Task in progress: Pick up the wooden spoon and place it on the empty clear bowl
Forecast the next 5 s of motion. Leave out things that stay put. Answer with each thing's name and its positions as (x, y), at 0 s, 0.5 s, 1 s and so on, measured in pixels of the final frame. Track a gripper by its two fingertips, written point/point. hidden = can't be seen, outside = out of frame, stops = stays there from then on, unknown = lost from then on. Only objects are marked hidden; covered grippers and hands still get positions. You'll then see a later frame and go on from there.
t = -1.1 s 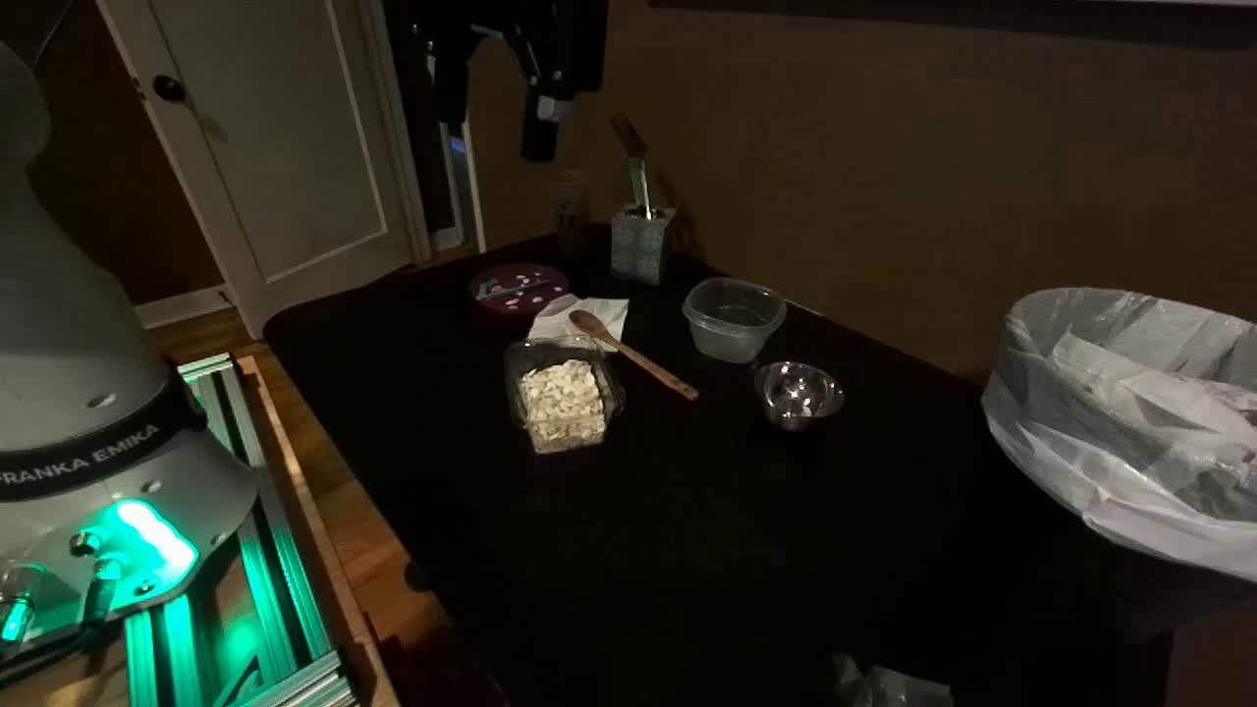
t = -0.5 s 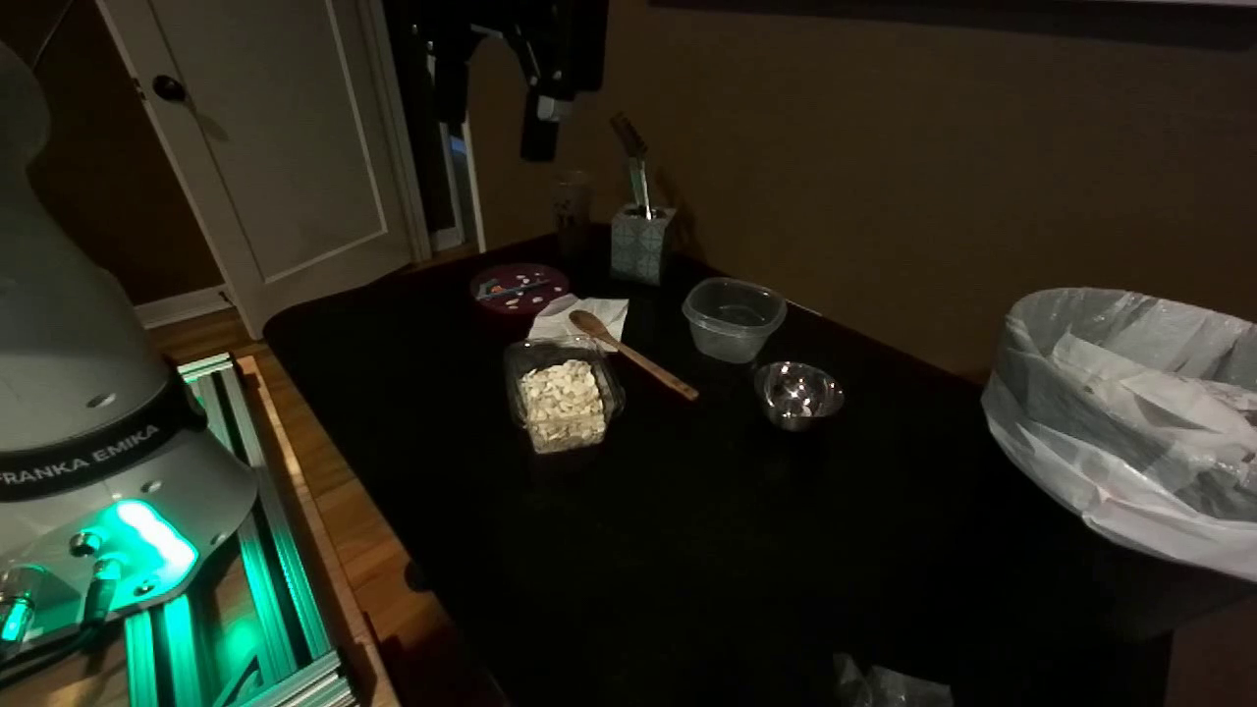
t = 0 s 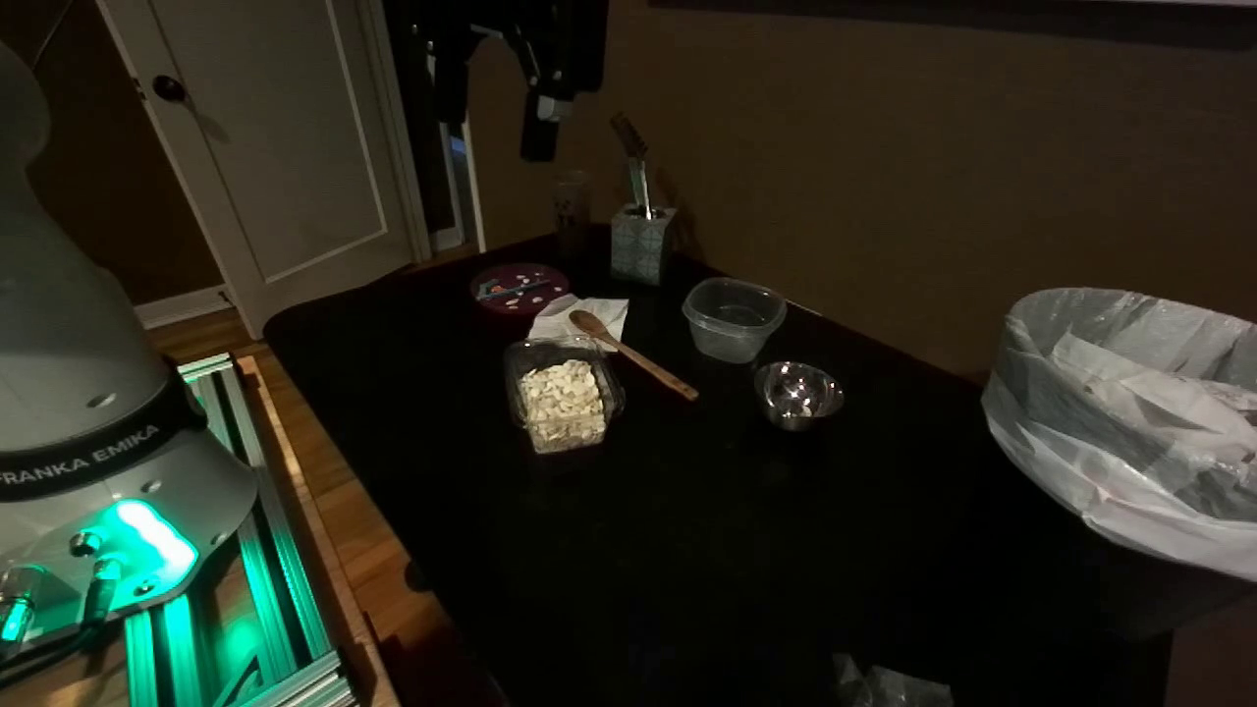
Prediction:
gripper: (538, 160)/(455, 125) (598, 111)/(514, 100) (578, 153)/(504, 151) (577, 163)/(502, 161) (605, 200)/(534, 197) (598, 262)/(539, 254) (598, 267)/(542, 258) (607, 287)/(562, 291) (636, 311)/(600, 322) (659, 328)/(623, 342) (660, 339)/(625, 354)

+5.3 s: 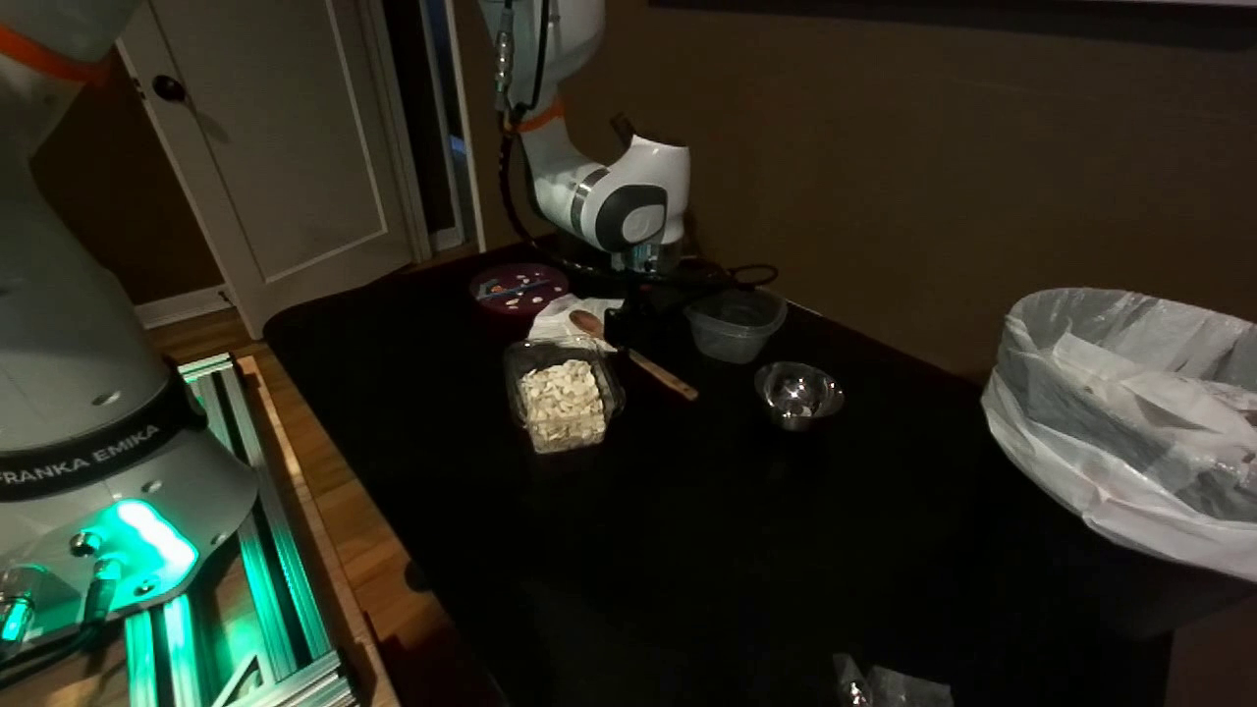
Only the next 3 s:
wooden spoon: (631, 352) (634, 344) (630, 313) (647, 264) (666, 236) (716, 243) (732, 272)
gripper: (657, 343)/(626, 358) (644, 347)/(635, 351) (632, 312)/(623, 316) (652, 263)/(643, 267) (665, 232)/(655, 236) (724, 236)/(714, 240) (743, 268)/(733, 271)

